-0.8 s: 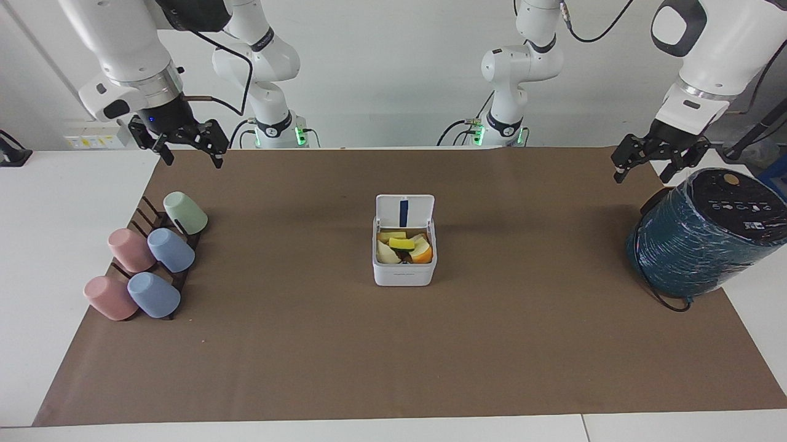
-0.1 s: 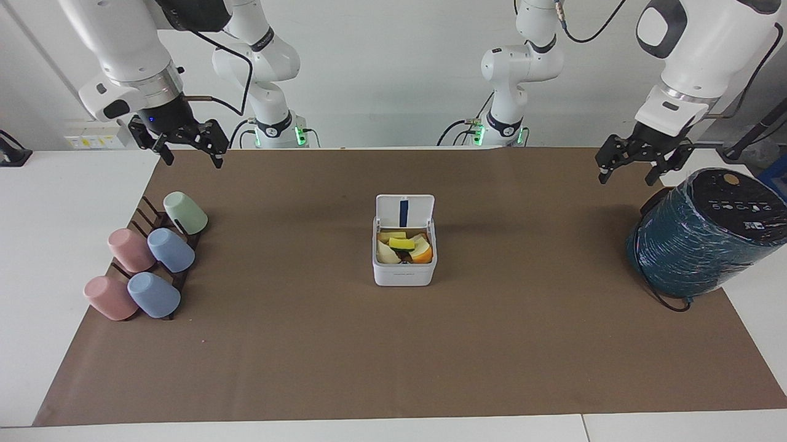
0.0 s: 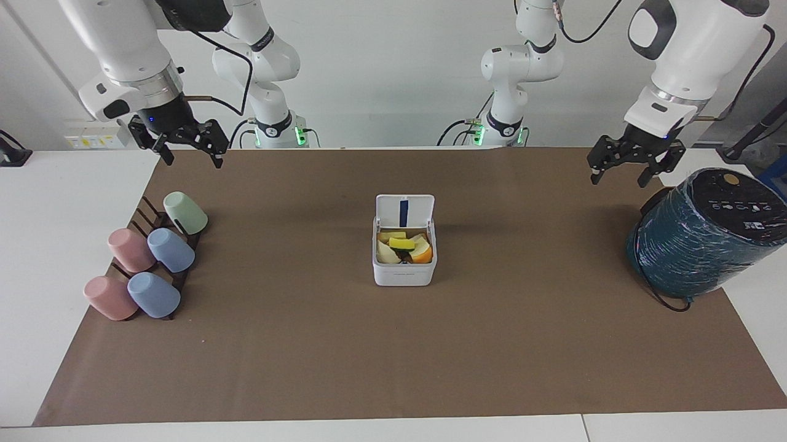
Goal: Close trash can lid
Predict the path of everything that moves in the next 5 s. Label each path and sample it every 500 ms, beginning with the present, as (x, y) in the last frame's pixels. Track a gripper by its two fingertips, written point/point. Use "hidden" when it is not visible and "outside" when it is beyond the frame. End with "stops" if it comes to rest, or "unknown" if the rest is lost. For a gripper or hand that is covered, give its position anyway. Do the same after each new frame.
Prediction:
white trash can lid: (405, 211) (405, 211) (405, 211) (405, 214) (404, 224) (403, 235) stops
robot's left gripper: (595, 182)/(639, 184) (507, 184)/(548, 190) (439, 183)/(463, 186) (418, 195)/(418, 195) (413, 227)/(413, 227) (412, 253)/(412, 253) (407, 259)/(408, 259) (414, 240)/(426, 240) (465, 225)/(501, 224) (551, 217)/(590, 216) (619, 190)/(662, 187)

